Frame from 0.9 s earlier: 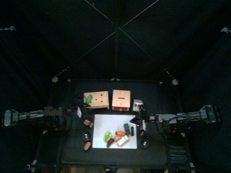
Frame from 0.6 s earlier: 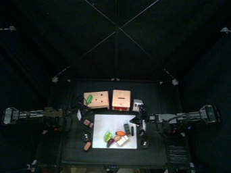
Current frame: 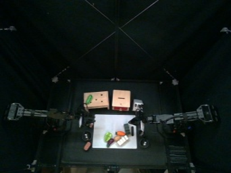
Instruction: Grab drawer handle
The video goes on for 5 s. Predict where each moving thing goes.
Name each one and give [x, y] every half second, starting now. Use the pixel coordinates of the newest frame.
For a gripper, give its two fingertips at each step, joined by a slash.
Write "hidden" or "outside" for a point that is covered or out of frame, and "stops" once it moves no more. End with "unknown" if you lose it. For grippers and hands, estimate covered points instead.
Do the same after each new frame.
robot's left gripper: [95, 116]/[94, 123] [98, 118]/[98, 125] [100, 118]/[100, 124] [103, 117]/[103, 123] [108, 117]/[109, 121] [117, 116]/[118, 119] [118, 114]/[120, 117] [117, 106]/[118, 110] [116, 100]/[118, 104] [116, 96]/[119, 100] [116, 95]/[118, 99]
robot's right gripper: [130, 123]/[130, 123] [128, 123]/[128, 123] [128, 123]/[128, 122] [127, 122]/[128, 121] [125, 115]/[125, 114] [126, 107]/[126, 107] [126, 102]/[126, 101] [126, 109]/[126, 109] [126, 111]/[126, 110] [127, 109]/[127, 109] [130, 106]/[131, 106]

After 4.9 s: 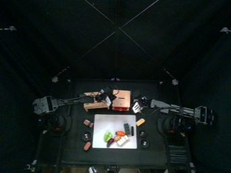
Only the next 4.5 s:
robot's left gripper: [116, 96]/[118, 99] [117, 94]/[120, 98] [119, 93]/[122, 96] stops
robot's right gripper: [130, 107]/[130, 106] [127, 111]/[127, 111] [123, 116]/[123, 116] [119, 119]/[122, 116] [117, 117]/[122, 112] [116, 115]/[122, 111] [117, 116]/[123, 113] [117, 113]/[123, 111] [117, 111]/[123, 109] [117, 110]/[122, 109]

